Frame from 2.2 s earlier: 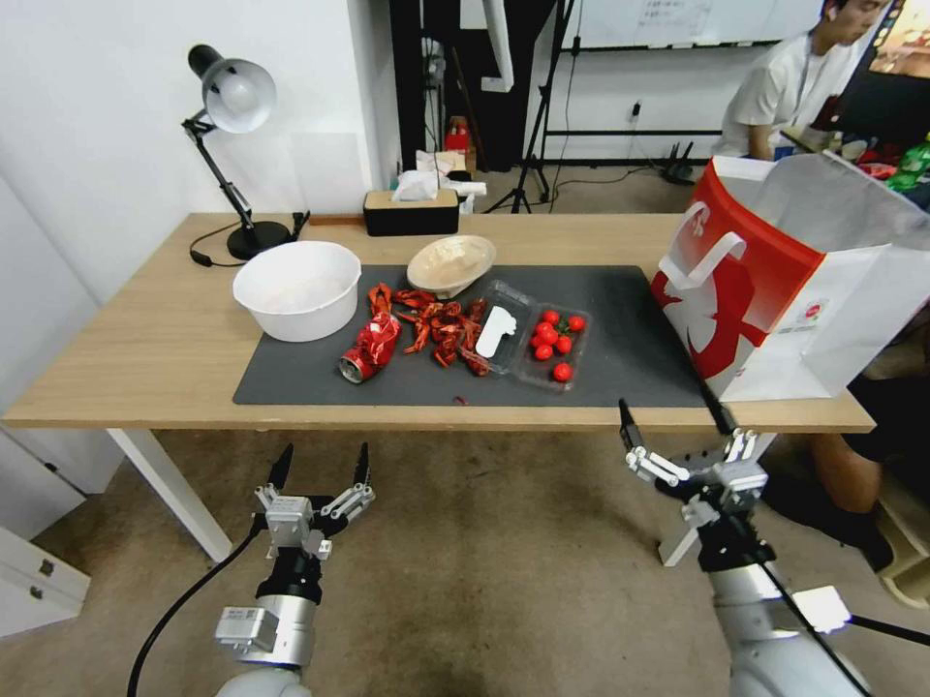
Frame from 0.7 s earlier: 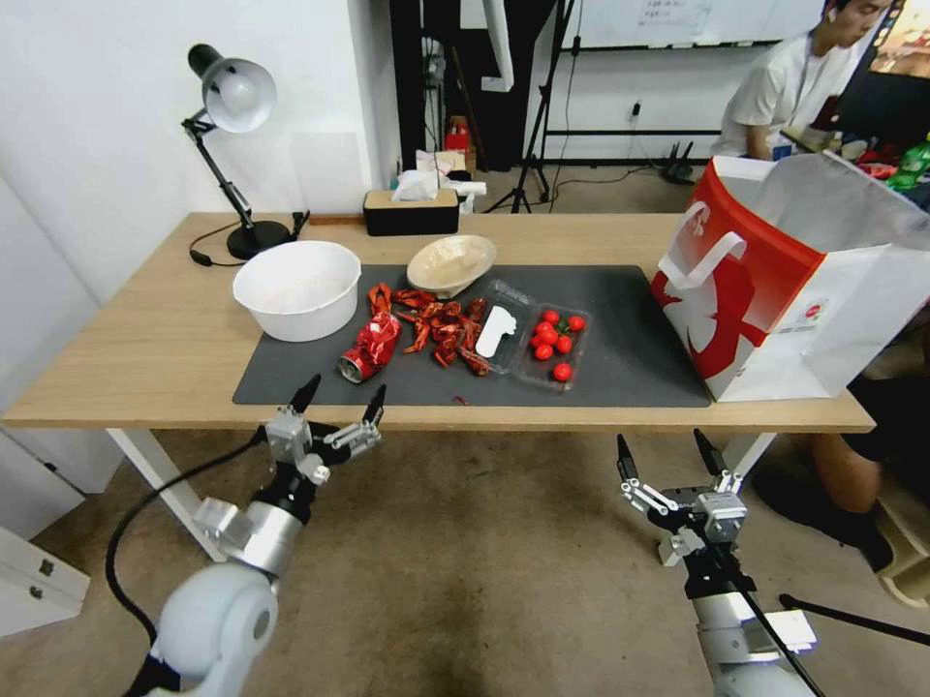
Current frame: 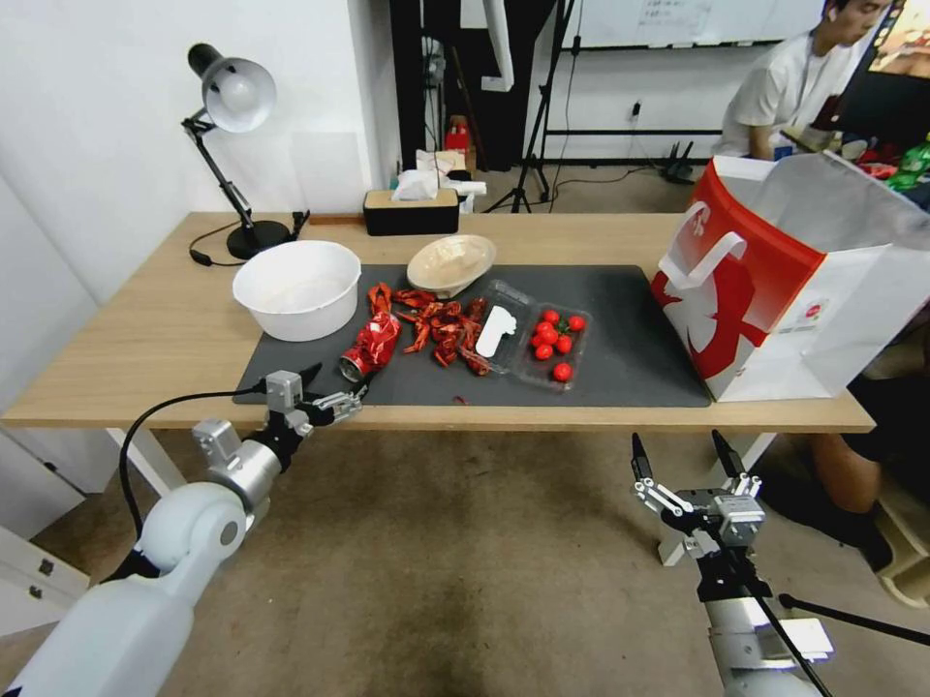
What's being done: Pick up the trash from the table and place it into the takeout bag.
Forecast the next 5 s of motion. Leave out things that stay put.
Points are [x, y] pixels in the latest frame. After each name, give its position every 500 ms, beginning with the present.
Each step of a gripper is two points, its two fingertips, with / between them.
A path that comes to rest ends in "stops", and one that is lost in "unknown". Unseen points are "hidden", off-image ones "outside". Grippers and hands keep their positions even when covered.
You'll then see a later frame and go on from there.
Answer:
crushed red soda can: [371, 348] [371, 348] [372, 346] [390, 285] [408, 224] [557, 157] [692, 150] [802, 142] [870, 145] [804, 167] [789, 193]
robot's left gripper: [323, 365]/[372, 372] [332, 352]/[379, 358] [353, 361]/[379, 365] [353, 349]/[379, 355] [394, 234]/[420, 244] [526, 181]/[555, 193] [650, 172]/[687, 183] [756, 157]/[803, 163] [842, 169]/[897, 175] [752, 180]/[793, 186] [756, 187]/[807, 195]
robot's right gripper: [716, 431]/[638, 434] [720, 428]/[642, 431] [720, 427]/[643, 429] [719, 430]/[641, 433] [721, 425]/[642, 428] [725, 422]/[646, 426] [730, 423]/[651, 425] [732, 420]/[653, 422] [732, 415]/[653, 416] stops

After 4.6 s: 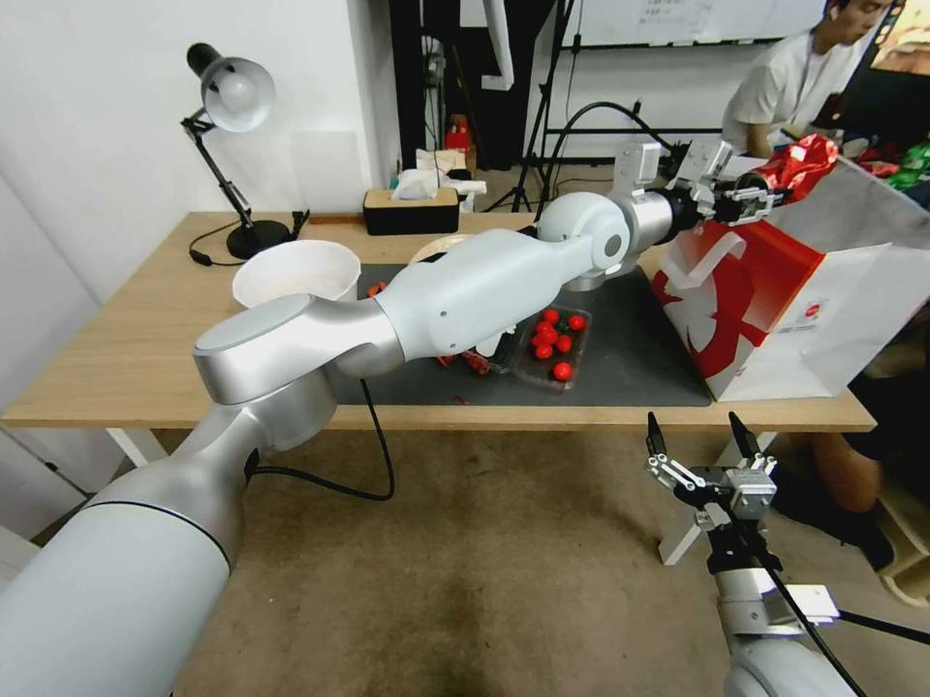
crushed red soda can: [790, 171] [789, 199] hidden hidden hidden hidden hidden hidden hidden hidden hidden
robot's left gripper: [751, 183]/[792, 189] [755, 184]/[815, 194] [760, 132]/[852, 132] [652, 157]/[726, 155] [486, 217]/[540, 224] [379, 301]/[437, 318] [312, 351]/[377, 362] [276, 401]/[343, 408] [288, 381]/[354, 391] [332, 336]/[393, 355] [378, 284]/[431, 306]
robot's right gripper: [732, 412]/[654, 412] [733, 414]/[654, 414] [737, 412]/[657, 411] [759, 428]/[675, 424] [747, 430]/[664, 428] [732, 433]/[651, 431] [738, 431]/[657, 428] [734, 431]/[654, 428] [734, 432]/[654, 430] [700, 411]/[624, 413] [702, 419]/[627, 421]

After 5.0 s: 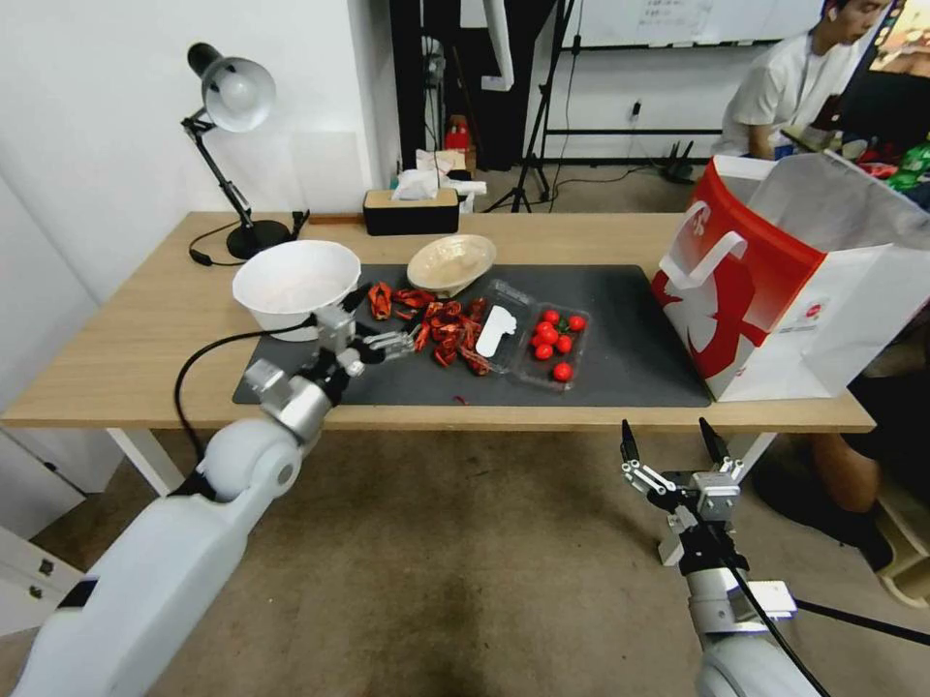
beige oval paper bowl: [450, 264] [450, 264] [450, 264] [449, 263] [447, 262] [459, 252] [523, 204] [611, 165] [736, 138] [862, 110] [848, 196]
robot's left gripper: [378, 284]/[431, 306] [427, 258]/[472, 288] [448, 256]/[477, 287] [438, 263]/[461, 292] [437, 274]/[449, 289] [438, 278]/[440, 282] [469, 245]/[469, 246] [643, 172]/[643, 172] [815, 140]/[815, 141] [845, 143]/[846, 143] [834, 179]/[836, 181]
robot's right gripper: [702, 419]/[627, 421] [713, 422]/[636, 423] [728, 420]/[649, 419] [729, 416]/[651, 414] [732, 415]/[654, 413] [731, 415]/[652, 413] [732, 413]/[653, 411] [737, 418]/[658, 415] [744, 419]/[664, 414] stops

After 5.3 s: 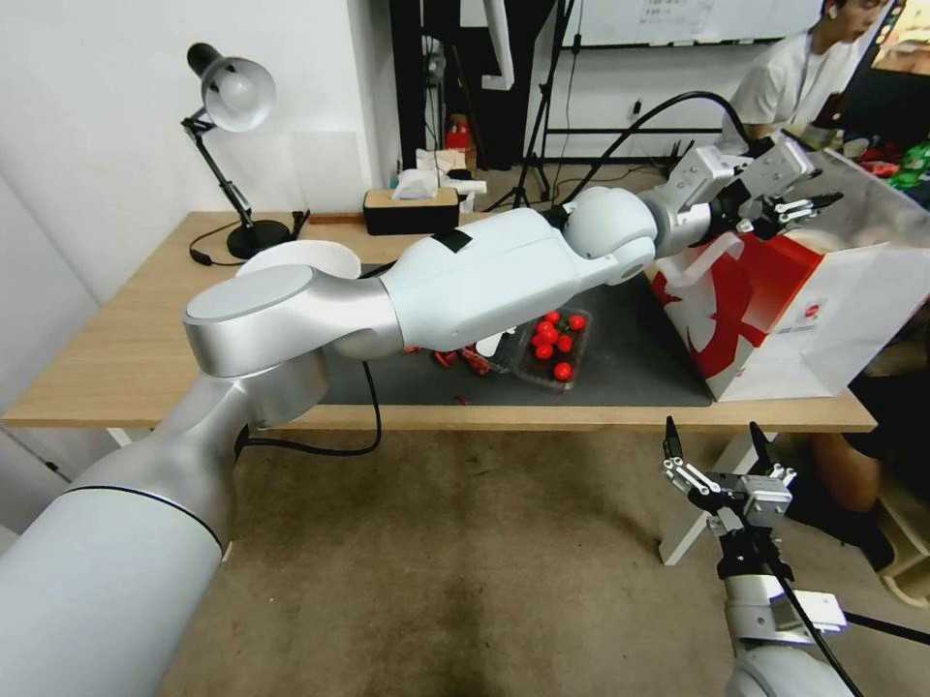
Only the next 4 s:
robot's left gripper: [825, 168]/[846, 192] [820, 82]/[906, 124] [634, 81]/[711, 106] [507, 138]/[575, 146] [426, 250]/[484, 258] [369, 330]/[428, 336] [316, 361]/[382, 368] [270, 392]/[339, 398] [258, 401]/[327, 405]
robot's right gripper: [754, 422]/[672, 417] [754, 421]/[673, 416] [775, 435]/[689, 426] [771, 435]/[685, 427] [760, 438]/[675, 432] [747, 444]/[663, 438] [738, 445]/[656, 441] stops

